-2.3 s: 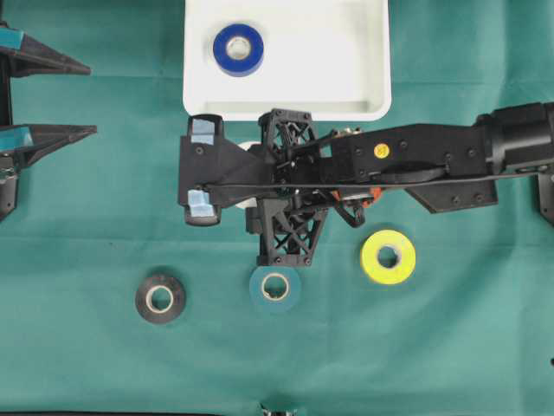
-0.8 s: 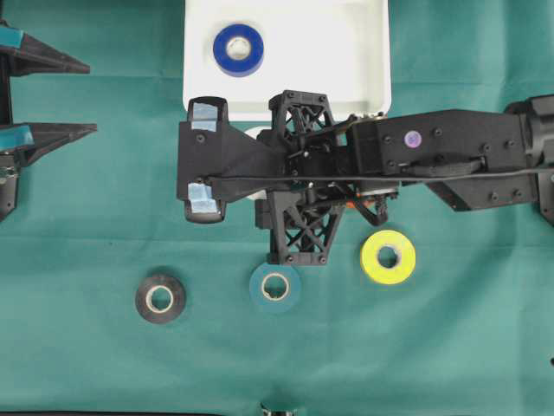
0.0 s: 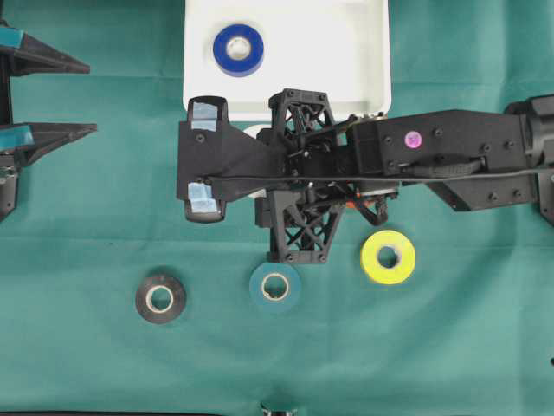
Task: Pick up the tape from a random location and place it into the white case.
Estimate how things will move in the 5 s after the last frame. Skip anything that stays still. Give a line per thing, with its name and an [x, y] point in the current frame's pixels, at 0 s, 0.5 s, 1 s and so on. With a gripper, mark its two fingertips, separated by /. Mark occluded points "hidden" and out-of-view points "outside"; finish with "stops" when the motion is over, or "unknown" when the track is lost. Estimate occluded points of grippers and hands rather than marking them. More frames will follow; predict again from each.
white tape roll: [260, 162] [259, 127] [265, 37] hidden hidden [292, 4] [292, 25] [293, 37] stops
robot's right gripper: [266, 202]/[271, 173] [263, 167]/[268, 139] [268, 82]/[275, 54] outside outside [290, 11]/outside [277, 42]/[286, 22] [281, 60]/[290, 42] [281, 61]/[289, 43] [276, 72]/[294, 33] [275, 66]/[297, 19]

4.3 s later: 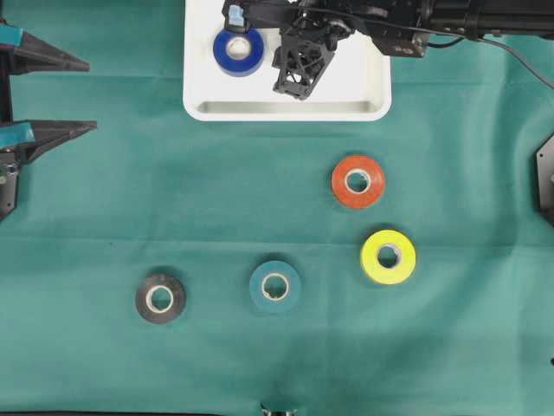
robot's right gripper: [281, 61]/[290, 43] [275, 73]/[296, 28] [284, 40]/outside [305, 3]/outside [305, 1]/outside [284, 71]/[306, 8] [276, 176]/[287, 108] [273, 171]/[285, 102] [285, 167]/[296, 97] [380, 153]/[387, 80] [477, 143]/[481, 74]

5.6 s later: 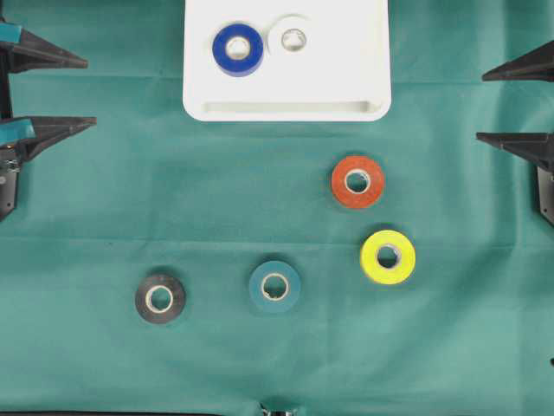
robot's left gripper: [86, 54]/[95, 123] [89, 65]/[93, 135] [94, 127]/[78, 199] [94, 131]/[77, 203] [108, 128]/[91, 202] [200, 144]/[185, 220] [329, 174]/[313, 253] [417, 210]/[400, 288] [431, 215]/[415, 292] [412, 223]/[395, 293] [402, 230]/[384, 298]

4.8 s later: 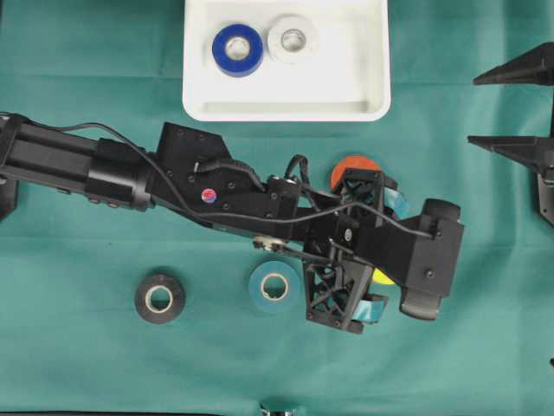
yellow tape roll: [388, 257] [388, 257] [388, 257] [388, 257] [388, 257] [388, 257] [383, 254] [382, 254] [384, 253] [396, 250] [410, 244]
robot's left gripper: [402, 229]/[385, 298] [404, 231]/[386, 299] [395, 241]/[378, 303] [388, 245]/[372, 299] [393, 241]/[378, 295] [391, 243]/[376, 295] [380, 261]/[378, 274] [379, 260]/[377, 274] [382, 261]/[380, 274] [396, 258]/[394, 273] [415, 248]/[412, 265]

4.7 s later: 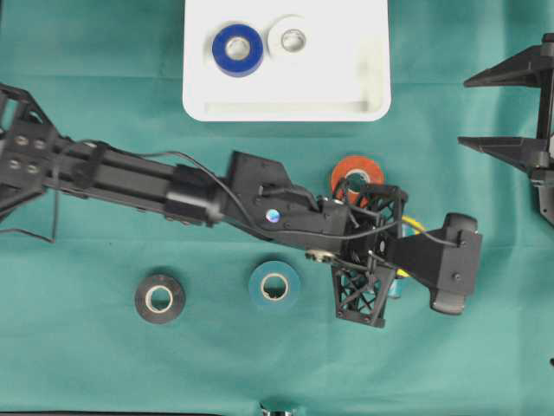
yellow tape roll: [402, 248] [415, 242] [428, 236] [428, 236] [427, 235] [399, 161] [371, 87] [343, 12] [334, 0] [334, 0] [338, 12]
robot's left gripper: [402, 256]/[399, 271] [417, 246]/[413, 263] [431, 247]/[426, 266] [430, 247]/[426, 266] [430, 247]/[425, 266] [424, 238]/[419, 256] [393, 114]/[393, 131] [344, 10]/[347, 26] outside/[341, 7] outside/[341, 5] [341, 11]/[344, 25]

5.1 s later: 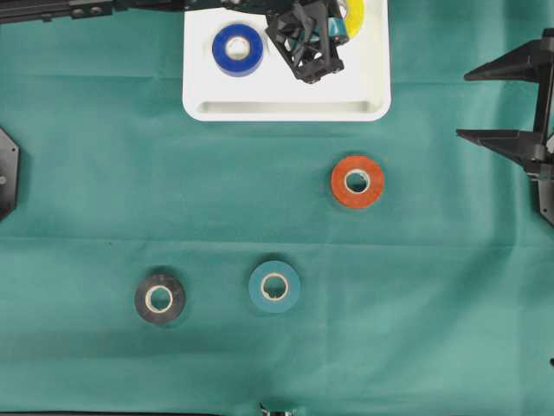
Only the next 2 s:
yellow tape roll: [339, 16] [328, 40] [325, 53] stops
robot's left gripper: [341, 14]/[345, 29] [330, 43]/[333, 56] [331, 52]/[335, 64] [327, 38]/[340, 89] [325, 37]/[339, 90]

